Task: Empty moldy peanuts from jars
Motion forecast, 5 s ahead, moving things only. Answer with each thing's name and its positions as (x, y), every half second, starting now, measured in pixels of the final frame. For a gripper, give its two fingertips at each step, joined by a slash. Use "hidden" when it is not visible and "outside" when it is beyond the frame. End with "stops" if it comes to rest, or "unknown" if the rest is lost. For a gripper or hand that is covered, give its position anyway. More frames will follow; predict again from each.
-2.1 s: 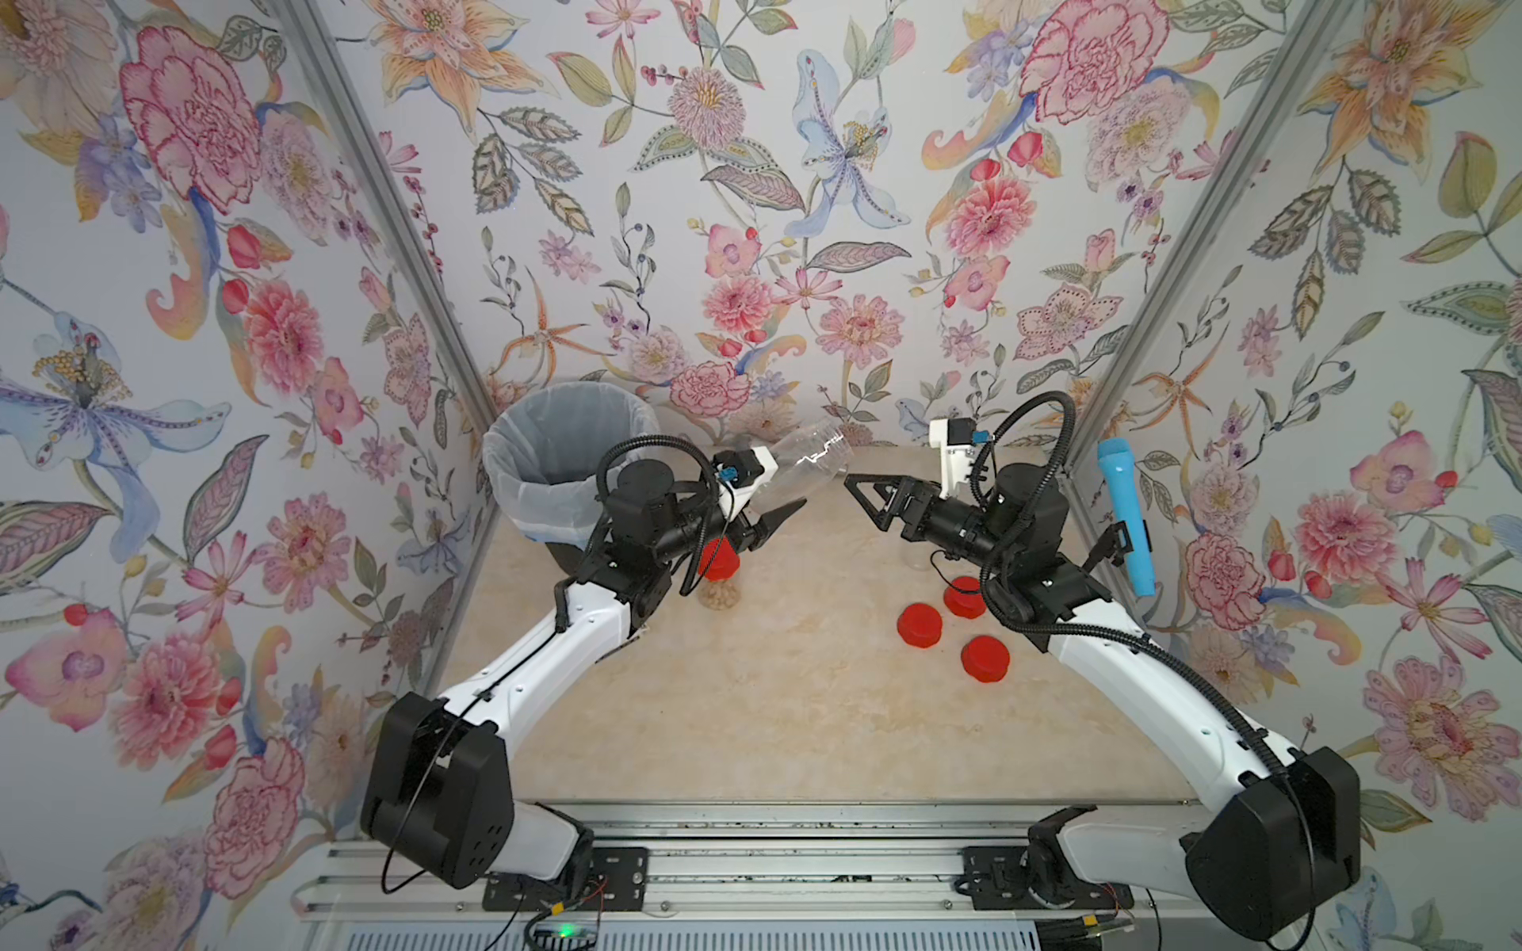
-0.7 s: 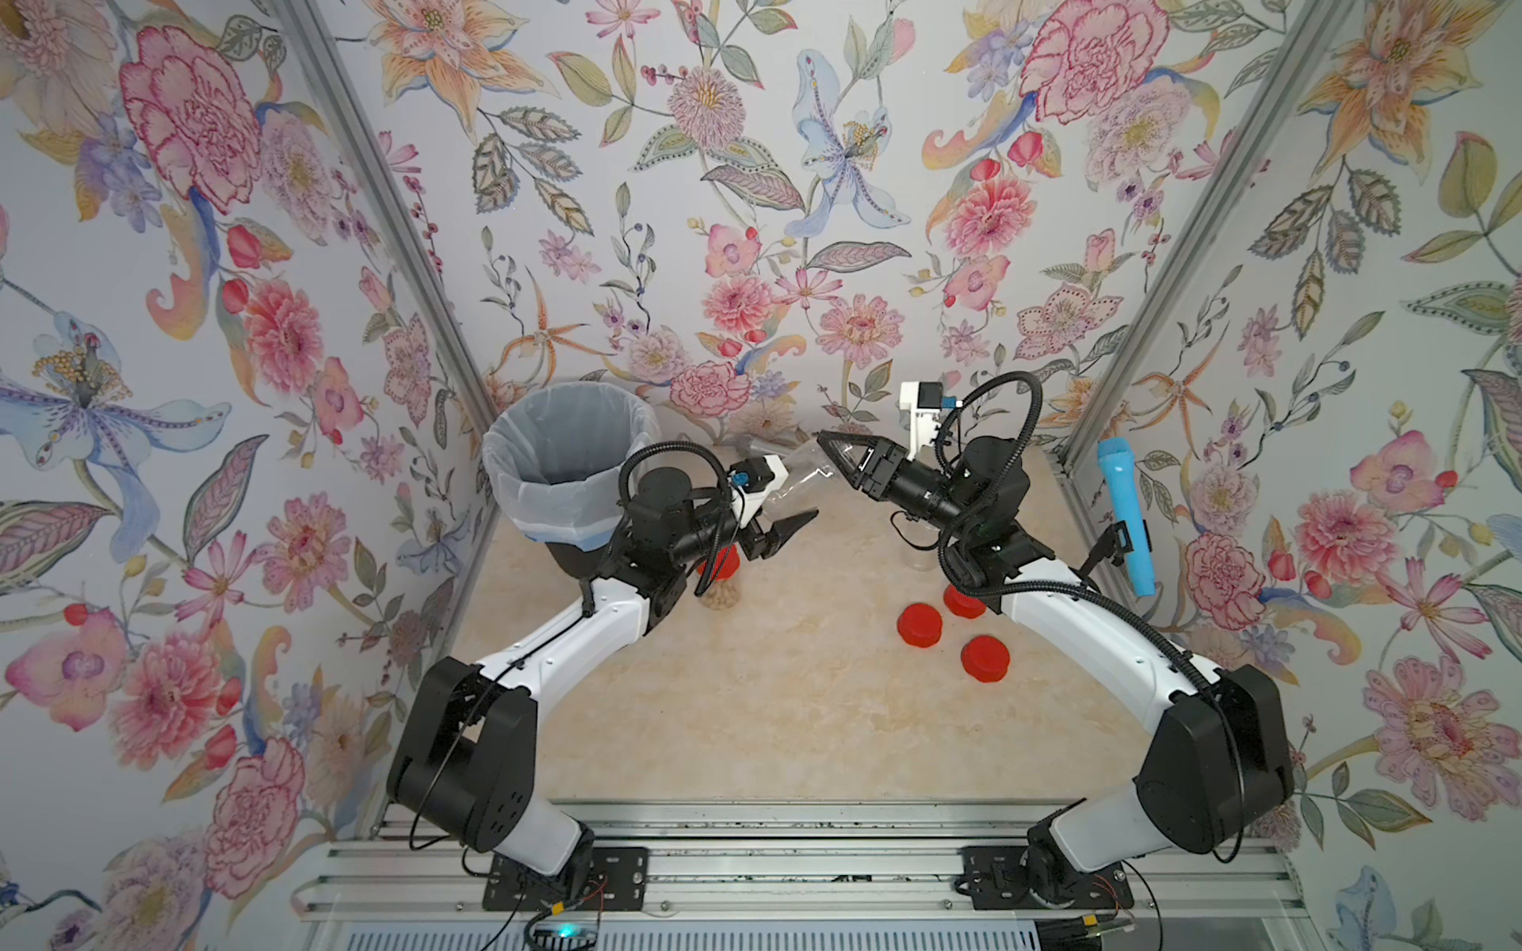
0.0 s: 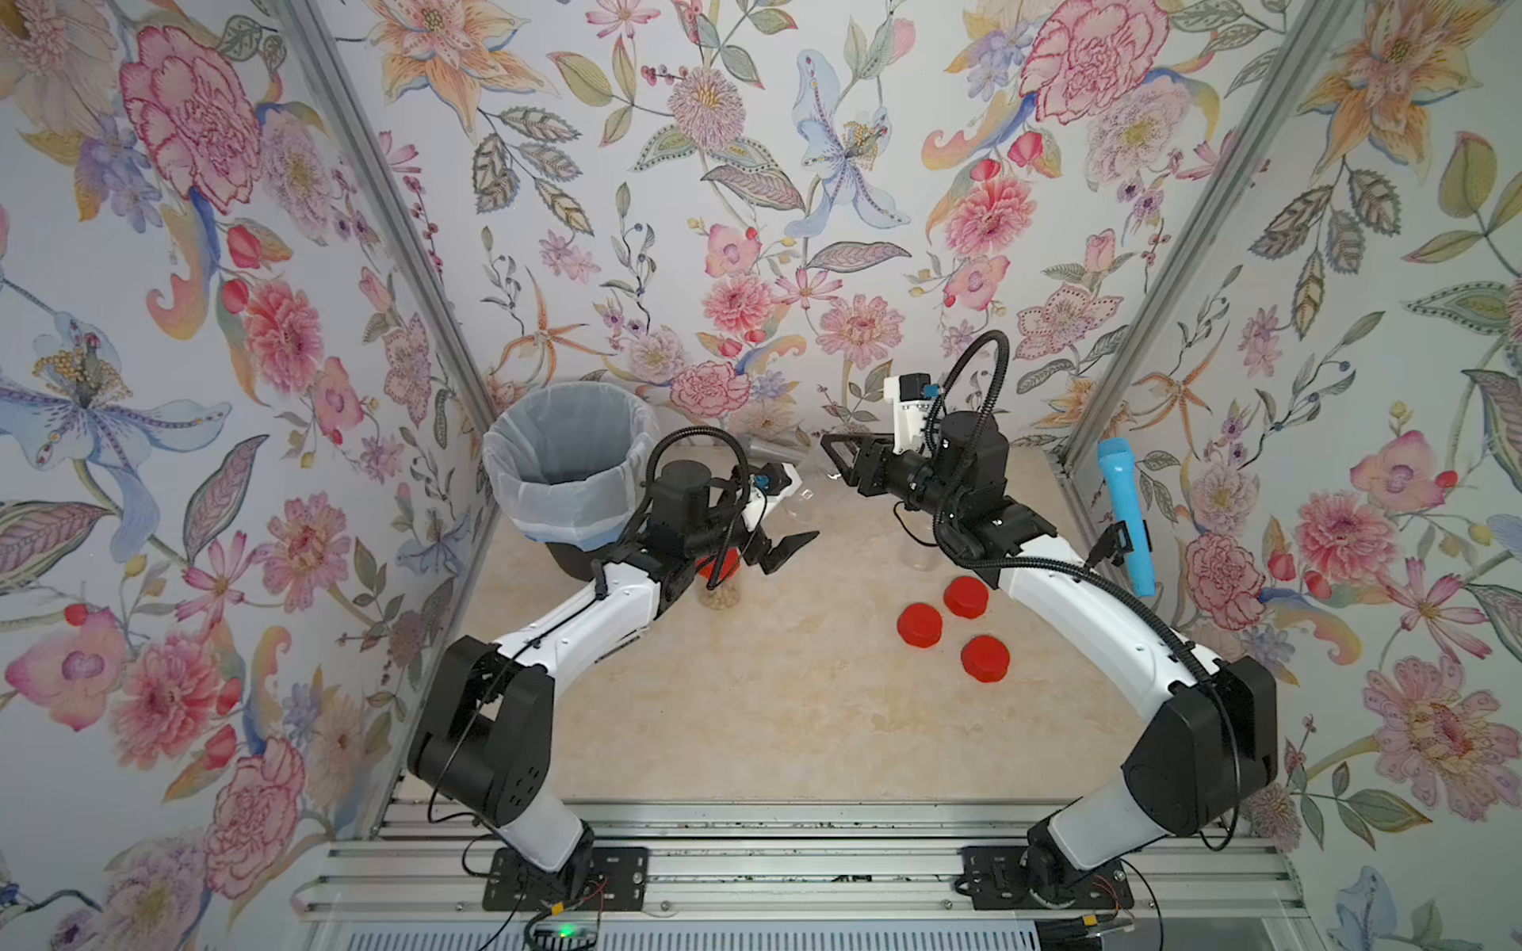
empty clear plastic jar: (823, 468) (851, 495) (859, 518) (859, 533) stops
robot's left gripper: (786, 479)/(817, 533) (742, 522)/(781, 570) (710, 541)/(756, 583) (699, 569)/(748, 605) (695, 576)/(746, 608) (690, 586)/(742, 612) (690, 587)/(741, 610) (696, 583)/(744, 603) stops
robot's right gripper: (825, 439)/(844, 438) (832, 480)/(855, 477) (840, 501)/(864, 497) (842, 508)/(866, 504) (834, 520)/(872, 514) (836, 527)/(882, 518) (833, 511)/(882, 499) (792, 510)/(837, 491) (797, 509)/(840, 492) (796, 519)/(836, 501) (751, 565)/(780, 543)

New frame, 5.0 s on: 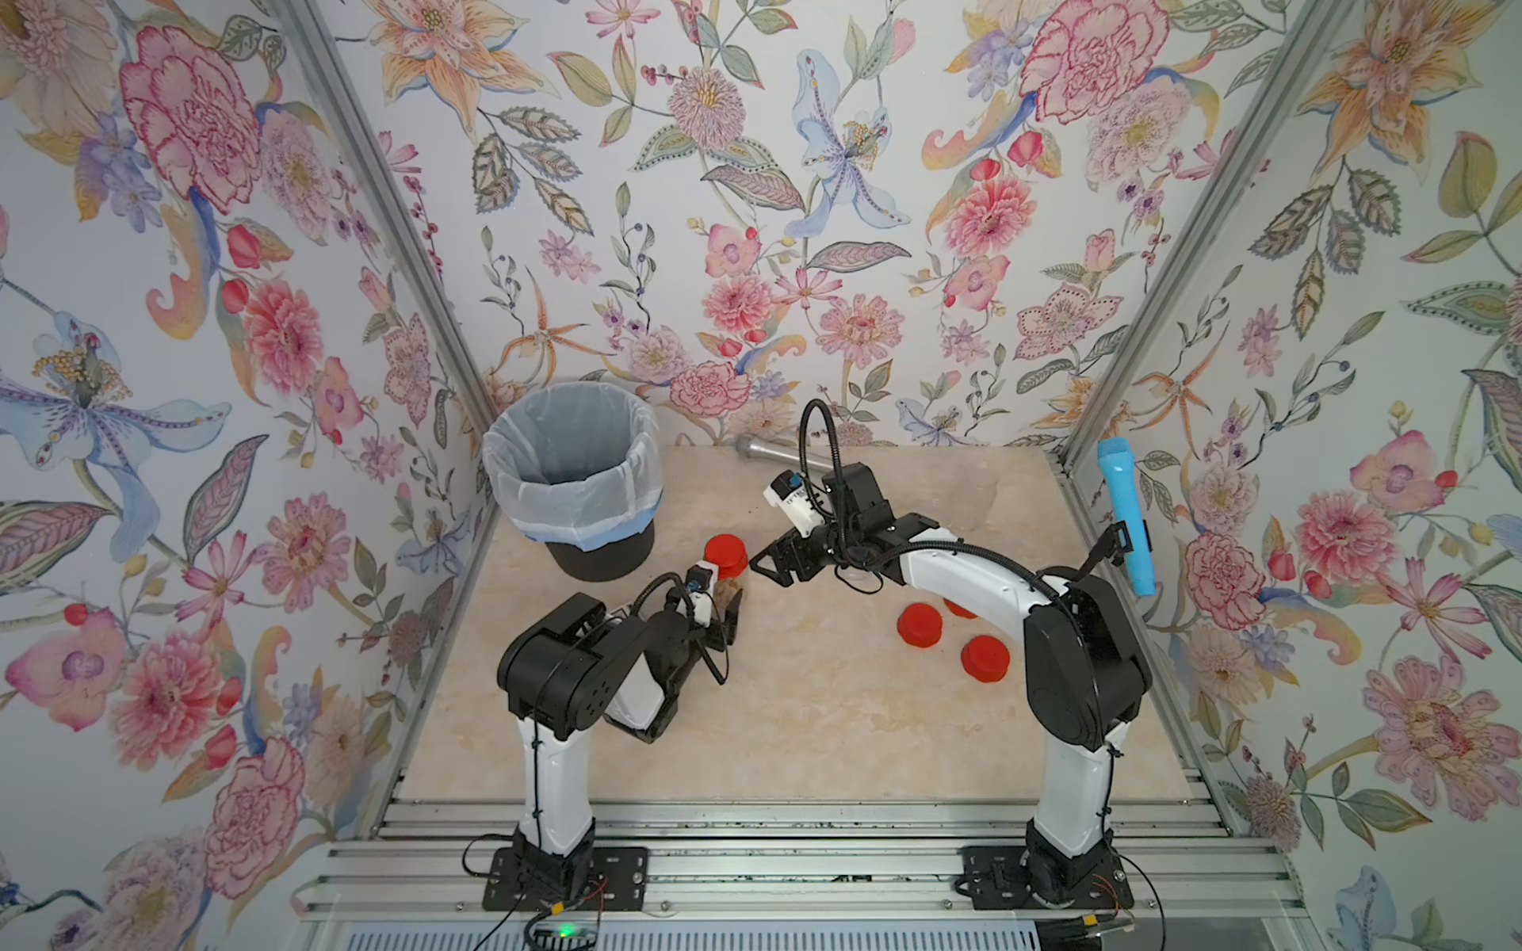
clear plastic peanut jar: (723, 578) (721, 578) (715, 578) (709, 578) (710, 577) (715, 573) (726, 568) (734, 566) (738, 566) (746, 564) (771, 555)
red jar lid: (725, 554) (721, 554) (713, 551) (707, 549) (707, 548) (715, 544) (731, 538) (740, 535) (743, 535) (753, 534) (788, 532)
robot's left gripper: (703, 579)/(741, 592) (698, 581)/(741, 596) (686, 586)/(731, 599) (683, 589)/(728, 601) (679, 592)/(725, 604) (688, 589)/(733, 604) (711, 566)/(755, 588) (720, 555)/(761, 578) (722, 558)/(762, 580) (724, 553)/(762, 577) (750, 539)/(787, 568)
robot's right gripper: (751, 565)/(780, 543) (714, 574)/(742, 546) (705, 568)/(734, 541) (693, 568)/(723, 540) (688, 559)/(714, 537) (699, 555)/(722, 539) (720, 538)/(742, 527) (725, 549)/(746, 539) (725, 544)/(746, 534) (737, 533)/(766, 523) (811, 481)/(835, 498)

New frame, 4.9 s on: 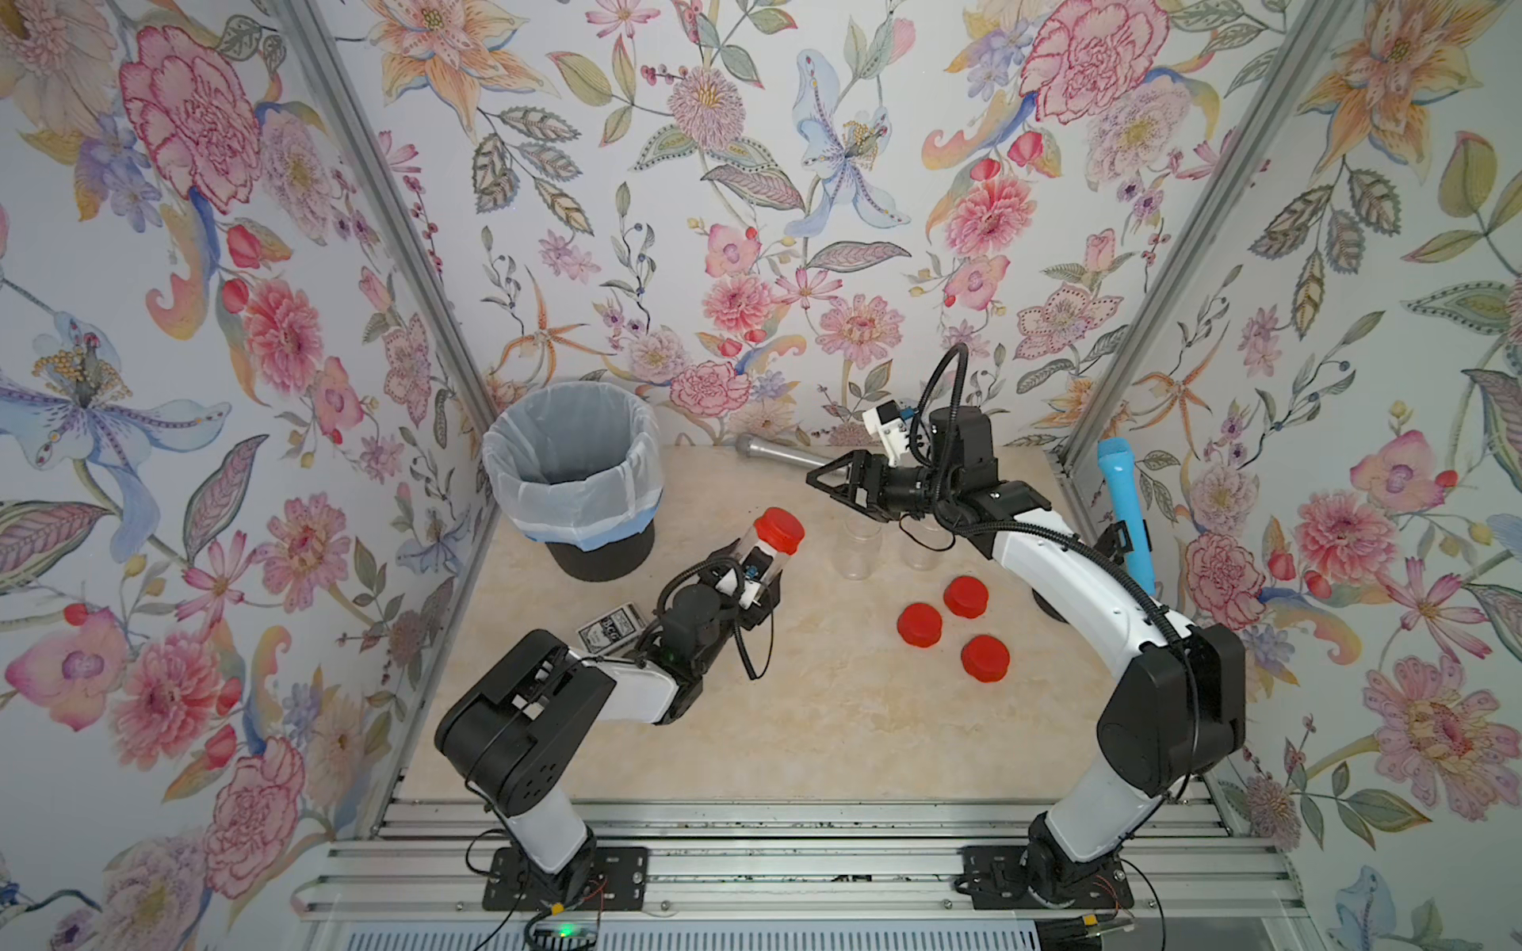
red jar lid: (778, 530) (801, 535) (799, 535) (799, 533) (797, 530) (801, 534) (806, 537) (808, 539) (789, 528) stops
robot's left gripper: (740, 542)/(778, 569) (748, 535)/(780, 564) (746, 536)/(776, 566) (745, 536)/(775, 565) (745, 535)/(775, 564) (772, 542)/(801, 581) (778, 546)/(803, 588) (776, 546)/(801, 588) (744, 530)/(775, 569) stops
robot's right gripper: (806, 479)/(829, 494) (802, 502)/(829, 518) (789, 518)/(816, 530) (785, 525)/(814, 535) (783, 530)/(805, 536) (804, 545)/(813, 526) (808, 548)/(813, 521) (812, 536)/(819, 507) (834, 489)/(857, 498) (787, 507)/(818, 520) (774, 513)/(806, 525)

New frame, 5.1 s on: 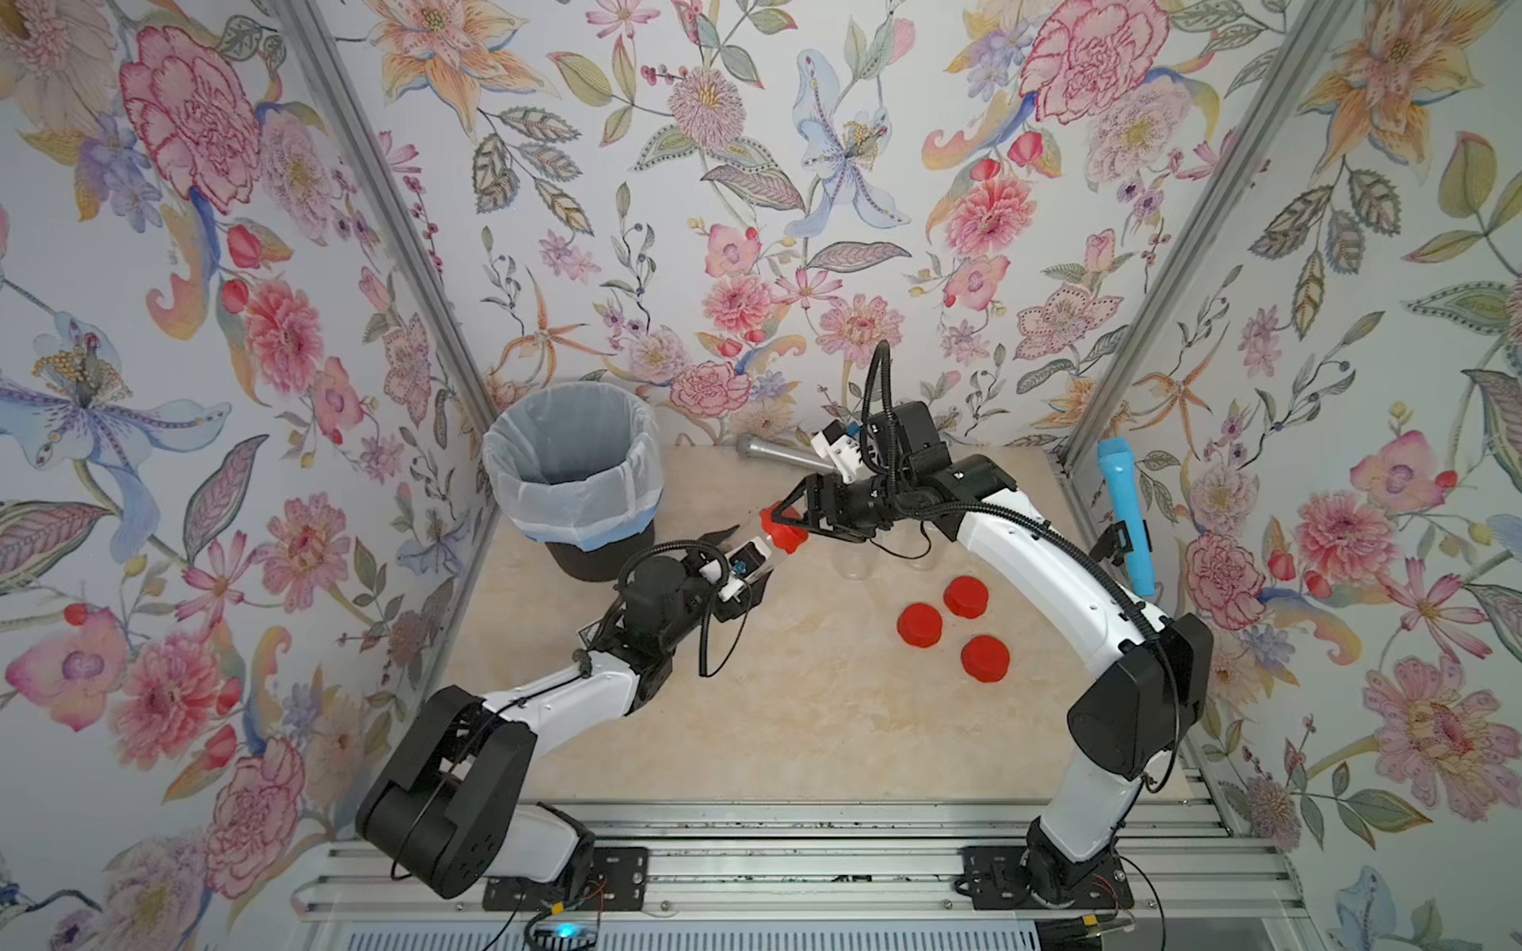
clear plastic peanut jar: (759, 544) (759, 547) (763, 559) (767, 572) (748, 554) (729, 537) (709, 518) (679, 484) (641, 447) (581, 403) (567, 414)
red jar lid: (782, 525) (780, 525) (790, 537) (803, 551) (823, 577) (842, 603) (861, 628) stops
robot's left gripper: (740, 529)/(770, 568) (739, 528)/(769, 567) (752, 542)/(776, 585) (764, 556)/(781, 602) (750, 561)/(768, 606) (728, 540)/(751, 584) (701, 491)/(731, 533) (643, 445)/(676, 487) (593, 433)/(629, 474) (509, 401)/(546, 444) (482, 404)/(508, 450)
robot's right gripper: (772, 516)/(803, 527) (769, 518)/(797, 526) (781, 544)/(801, 536) (802, 556)/(812, 534) (807, 540)/(818, 519) (850, 601)/(875, 589) (852, 629)/(884, 618) (854, 626)/(892, 616) (850, 617)/(896, 605) (854, 582)/(903, 568) (862, 565)/(912, 554)

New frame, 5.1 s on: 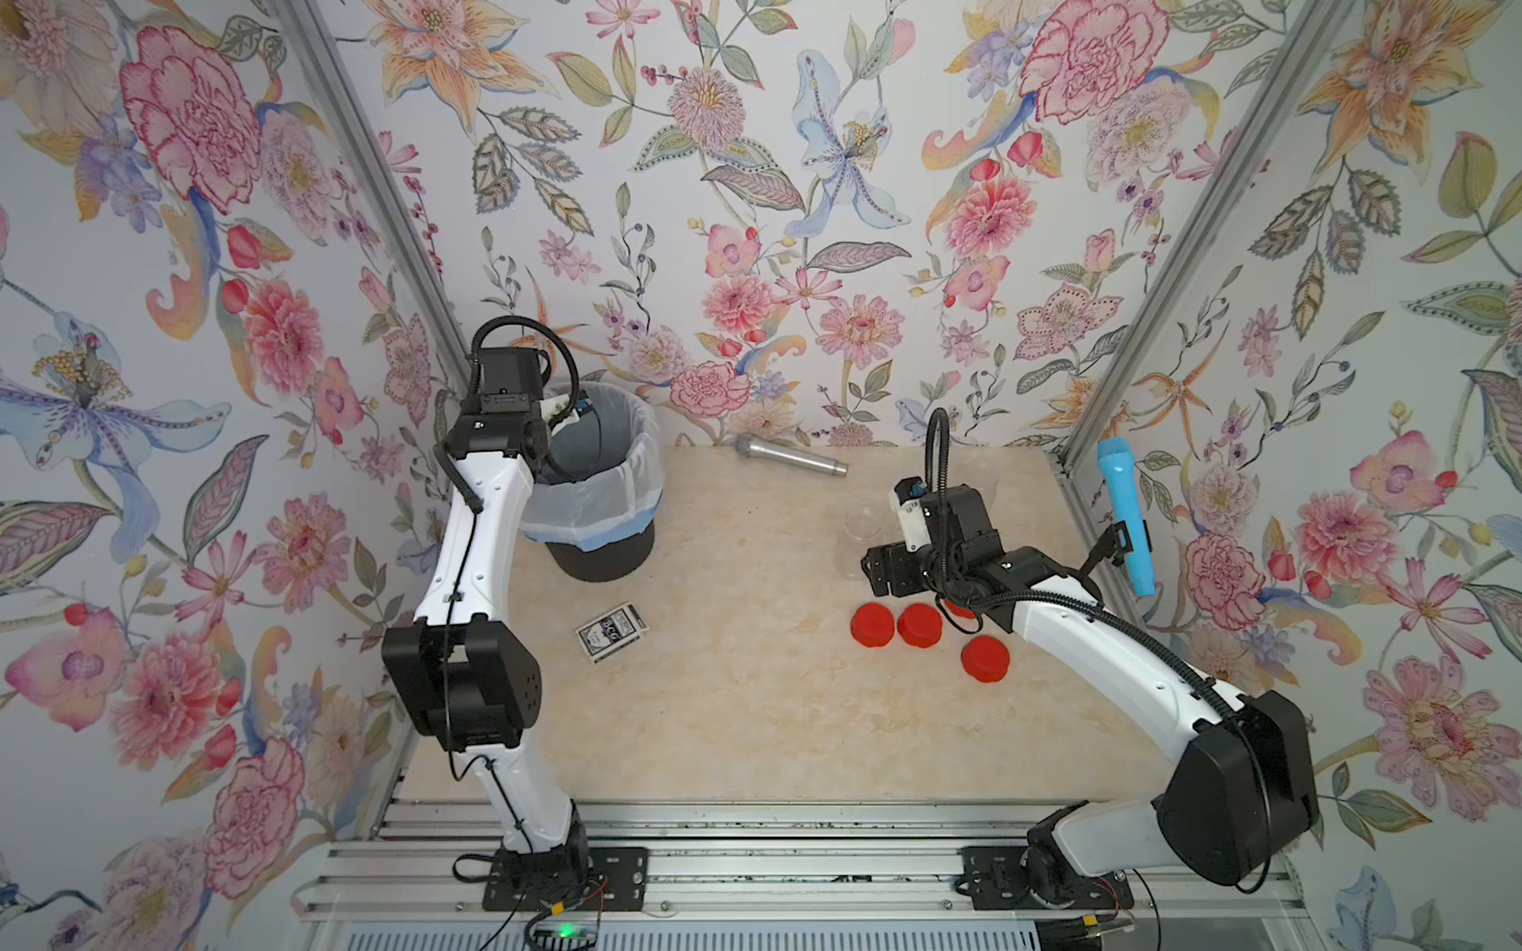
clear plastic peanut jar: (566, 416) hidden hidden hidden (695, 425) (744, 517) (761, 558) stops
robot's left gripper: (484, 408)/(509, 454) (518, 418)/(532, 466) (532, 403)/(536, 453) (529, 386)/(533, 437) (655, 371)/(678, 419) (741, 522)/(770, 563) (749, 550)/(778, 593) stops
robot's right gripper: (863, 564)/(913, 553) (866, 575)/(914, 567) (867, 573)/(912, 564) (863, 568)/(906, 558) (878, 551)/(912, 547) (866, 559)/(895, 549) (802, 558)/(838, 539) (759, 552)/(793, 531) (742, 544)/(772, 526) (746, 537)/(769, 523) (736, 534)/(759, 518)

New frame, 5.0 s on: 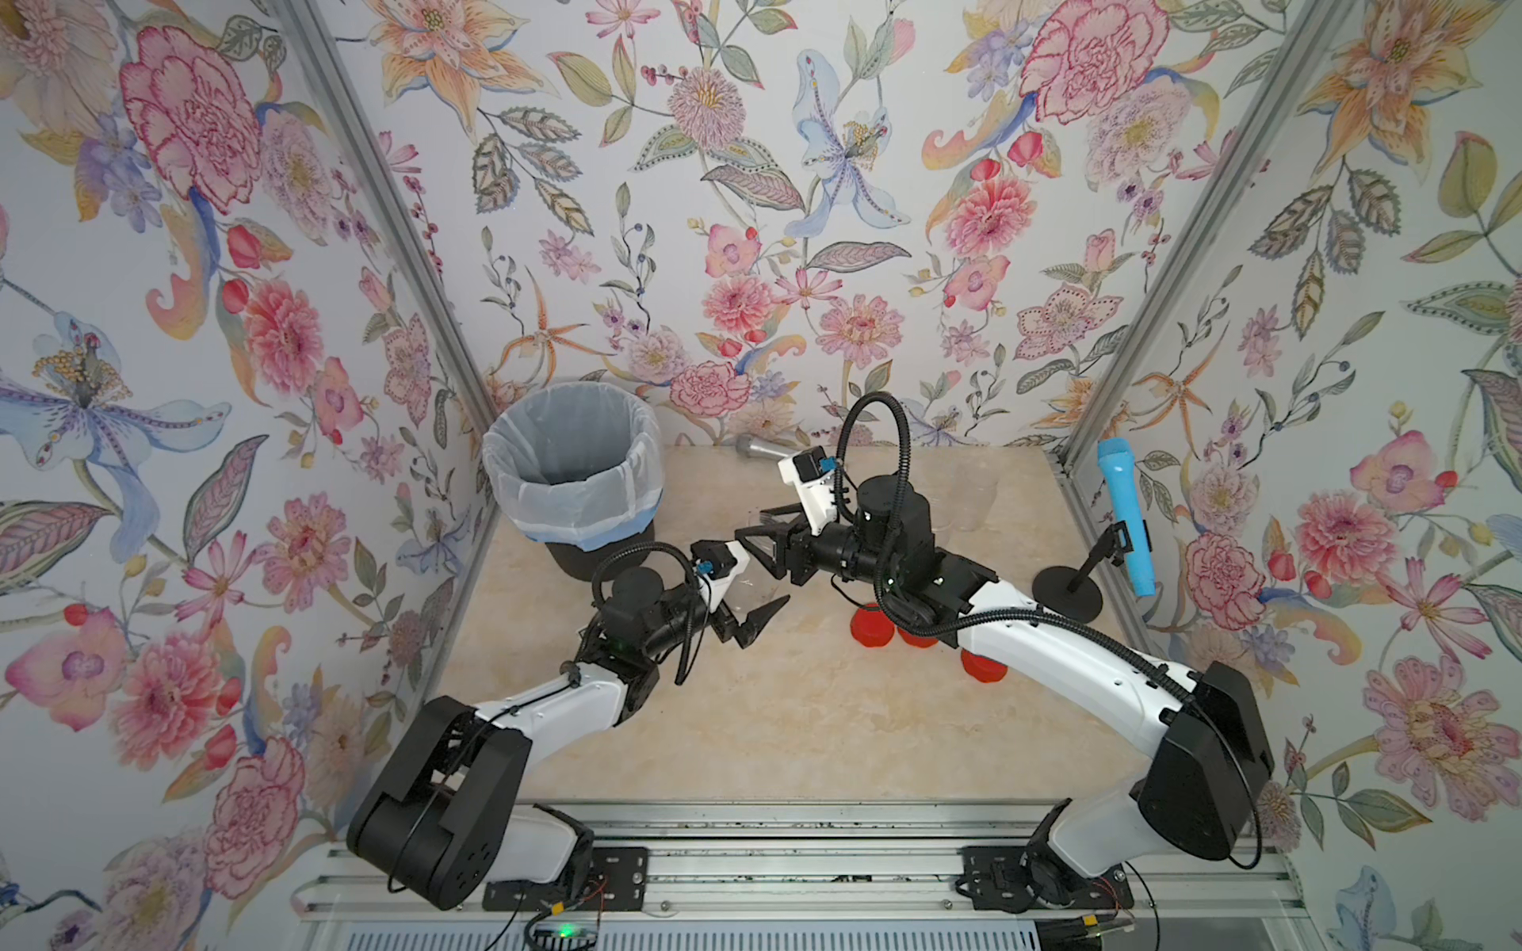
clear plastic peanut jar: (759, 559) (770, 549) (784, 535) (780, 527) (766, 525) stops
robot's left gripper: (751, 544)/(788, 597) (723, 533)/(769, 582) (657, 542)/(717, 572) (645, 547)/(707, 573) (646, 547)/(708, 573) (649, 551)/(709, 577) (650, 553)/(710, 579) (642, 546)/(702, 571) (567, 545)/(636, 552) (551, 582)/(617, 583) (543, 593)/(609, 590)
robot's right gripper: (736, 534)/(759, 518) (746, 515)/(774, 498) (769, 514)/(795, 503) (759, 502)/(785, 491) (742, 506)/(767, 493) (740, 519)/(776, 500) (744, 511)/(790, 485) (811, 516)/(865, 492) (968, 584)/(1038, 586) (977, 602)/(1046, 605) (981, 595)/(1048, 600)

